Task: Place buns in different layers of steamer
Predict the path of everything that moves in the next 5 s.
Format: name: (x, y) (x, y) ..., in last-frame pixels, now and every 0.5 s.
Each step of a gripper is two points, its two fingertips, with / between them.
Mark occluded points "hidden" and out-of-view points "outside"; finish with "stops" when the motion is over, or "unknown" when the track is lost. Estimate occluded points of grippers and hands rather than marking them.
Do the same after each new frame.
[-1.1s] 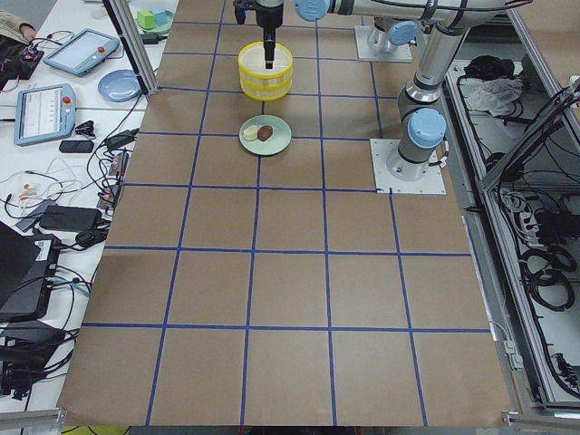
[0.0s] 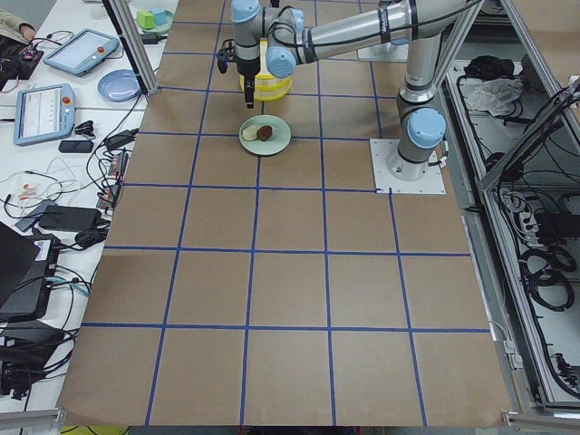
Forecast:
white bun: (251, 133) (251, 133) (250, 132) (249, 130) (247, 127) (249, 112) (251, 92) (254, 72) (255, 66) hidden hidden
yellow steamer layer: (266, 64) (266, 64) (265, 60) (265, 45) (265, 30) (266, 22) (268, 17) (269, 12) (271, 8) (270, 11) (266, 26)
left gripper: (250, 108)/(250, 103) (250, 128)/(251, 123) (250, 137)/(251, 130) (249, 133)/(249, 127) (248, 130)/(248, 124) (252, 115)/(251, 110) (257, 98)/(256, 92) (263, 80)/(260, 75) (263, 76)/(262, 71) (256, 96)/(256, 92) (254, 127)/(254, 121)
right gripper: outside (265, 48)/(265, 43) (264, 44)/(264, 40) (264, 29)/(264, 25) (264, 14)/(264, 11) outside outside outside outside outside (264, 11)/(264, 8)

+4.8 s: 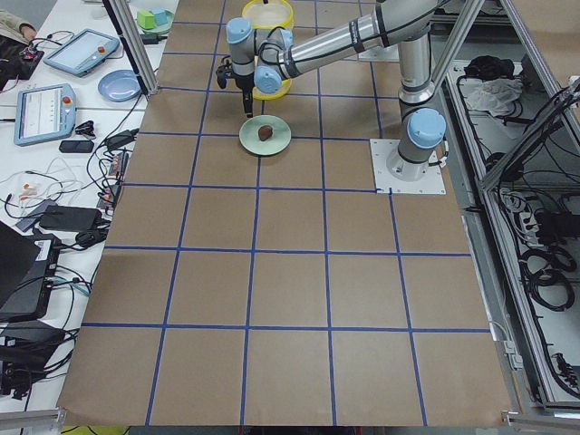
brown bun: (265, 133) (265, 133) (265, 133) (264, 121) (262, 104) (261, 88) (261, 76) (263, 67) (263, 59) (257, 55) (254, 53)
yellow steamer layer: (268, 16) (263, 40) (264, 55) (265, 60) stops
left gripper: (249, 118)/(249, 112) (261, 140)/(262, 132) (264, 140)/(265, 134) (264, 127)/(265, 120) (264, 110)/(264, 103) (263, 92)/(263, 86) (264, 80)/(263, 74) (266, 70)/(264, 65) (268, 64)/(266, 58) (264, 73)/(264, 68) (262, 77)/(262, 71)
right gripper: (266, 3)/(266, 0) (262, 24)/(262, 20) (264, 39)/(264, 35) outside outside outside outside outside outside outside outside

